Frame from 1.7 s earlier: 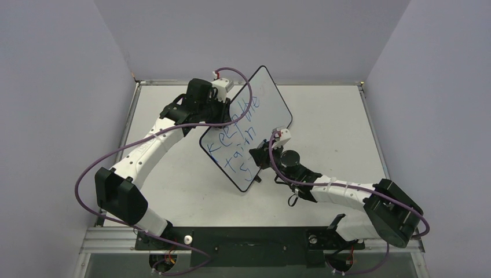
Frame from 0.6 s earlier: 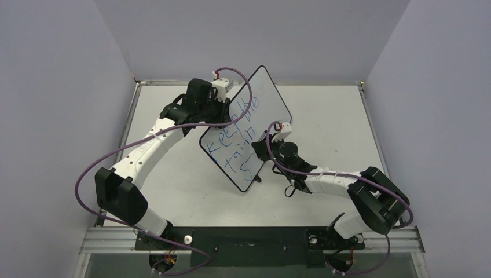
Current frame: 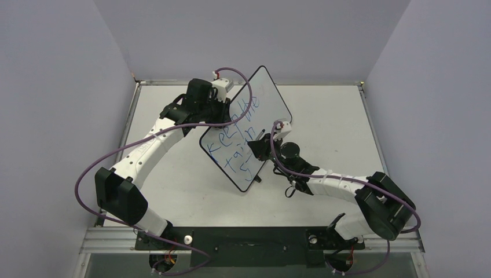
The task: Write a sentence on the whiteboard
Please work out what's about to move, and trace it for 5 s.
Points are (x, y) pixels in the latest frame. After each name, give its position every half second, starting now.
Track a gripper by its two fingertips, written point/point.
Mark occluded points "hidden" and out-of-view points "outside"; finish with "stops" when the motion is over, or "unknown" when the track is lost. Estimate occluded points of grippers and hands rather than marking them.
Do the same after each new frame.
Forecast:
blue marker pen: (255, 141) (254, 143) (255, 145) (258, 149) (261, 147) (267, 144) (271, 133) (272, 128) (272, 130) (274, 133) (275, 134)
robot's left gripper: (226, 120)/(231, 122) (226, 120)/(230, 122) (225, 120)/(230, 122) (225, 120)/(230, 122) (225, 120)/(230, 122) (225, 120)/(230, 122) (226, 120)/(231, 122) (226, 120)/(231, 122) (224, 122)/(229, 124) (218, 126)/(225, 129) (212, 131)/(223, 134)
robot's right gripper: (249, 142)/(251, 142) (247, 142)/(248, 142) (249, 147)/(250, 147) (252, 152)/(254, 152) (256, 150)/(258, 150) (259, 141)/(260, 141) (266, 138)/(268, 138) (264, 127)/(265, 127) (264, 130)/(265, 130) (267, 133)/(269, 133) (268, 134)/(269, 134)

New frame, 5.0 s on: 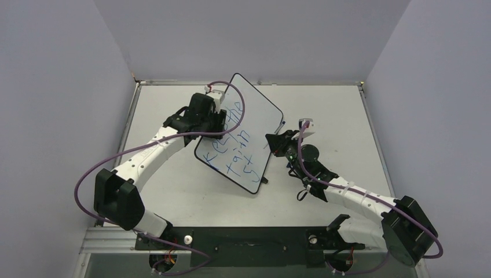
blue marker pen: (275, 134) (275, 134) (274, 135) (274, 135) (273, 135) (272, 133) (277, 128) (281, 126) (283, 125) (280, 126) (277, 133)
robot's left gripper: (212, 131)/(223, 134) (209, 132)/(222, 136) (204, 137)/(219, 141) (200, 138)/(214, 143) (196, 133)/(211, 138) (199, 120)/(215, 127) (230, 117)/(243, 128) (254, 123)/(262, 135) (263, 128)/(267, 135) (269, 136)/(270, 138) (261, 143)/(262, 145)
robot's right gripper: (268, 134)/(269, 134) (268, 135)/(269, 135) (267, 135)/(269, 135) (267, 135)/(268, 135) (267, 135)/(268, 135) (266, 135)/(268, 135) (269, 124)/(270, 124) (271, 125)/(272, 125) (270, 125)/(271, 124) (267, 126)/(268, 125) (261, 138)/(262, 135)

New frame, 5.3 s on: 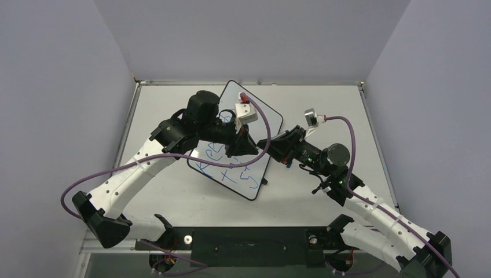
blue marker pen: (275, 141) (272, 142) (273, 145) (273, 152) (270, 161) (265, 162) (262, 158) (262, 159) (264, 162) (266, 161) (268, 158)
robot's left gripper: (258, 149)/(258, 151) (256, 150)/(256, 153) (253, 147)/(255, 154) (223, 140)/(231, 148) (190, 138)/(202, 141) (190, 132)/(201, 132) (196, 134)/(206, 134) (200, 134)/(209, 134) (205, 136)/(210, 136) (208, 136)/(210, 136) (203, 136)/(210, 136)
robot's right gripper: (258, 142)/(259, 141) (255, 146)/(256, 145) (254, 148)/(254, 147) (264, 155)/(265, 155) (260, 162)/(261, 162) (256, 163)/(258, 163) (253, 160)/(255, 159) (254, 162)/(255, 161) (255, 164)/(257, 164) (258, 165)/(259, 165) (261, 159)/(262, 158)

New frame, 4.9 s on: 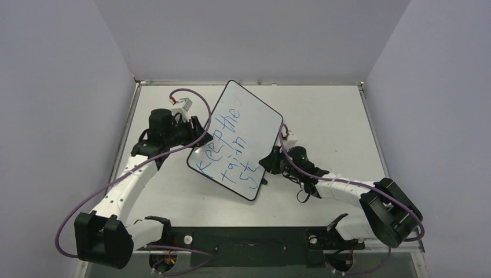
blue marker pen: (268, 159) (268, 152) (268, 149) (262, 145) (261, 146) (268, 150) (269, 150) (262, 145) (260, 141) (261, 141) (263, 144)
robot's left gripper: (205, 136)/(212, 136) (192, 128)/(201, 127) (198, 135)/(206, 135) (202, 135)/(205, 135) stops
robot's right gripper: (260, 161)/(262, 161) (260, 154)/(261, 154) (261, 151)/(262, 150) (254, 147)/(256, 147) (254, 148)/(255, 148) (262, 153)/(263, 153) (262, 154)/(264, 154) (254, 147)/(256, 147) (253, 142)/(255, 142) (254, 142)/(256, 142) (256, 146)/(257, 146)

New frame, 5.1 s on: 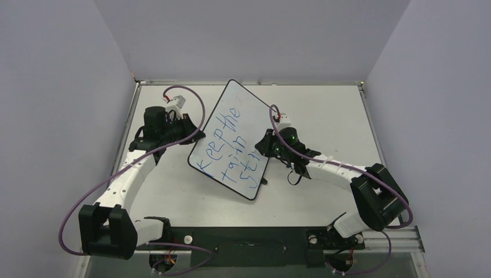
blue marker pen: (263, 144) (265, 148) (268, 144) (271, 142) (274, 143) (275, 140) (276, 138) (275, 137) (275, 137) (274, 137) (271, 139)
robot's right gripper: (256, 146)/(258, 146) (258, 152)/(259, 151) (262, 144)/(264, 144) (266, 142)/(268, 142) (267, 144)/(268, 143) (267, 141)/(269, 140) (268, 140)/(270, 140) (268, 137)/(270, 137) (267, 137)/(268, 137) stops

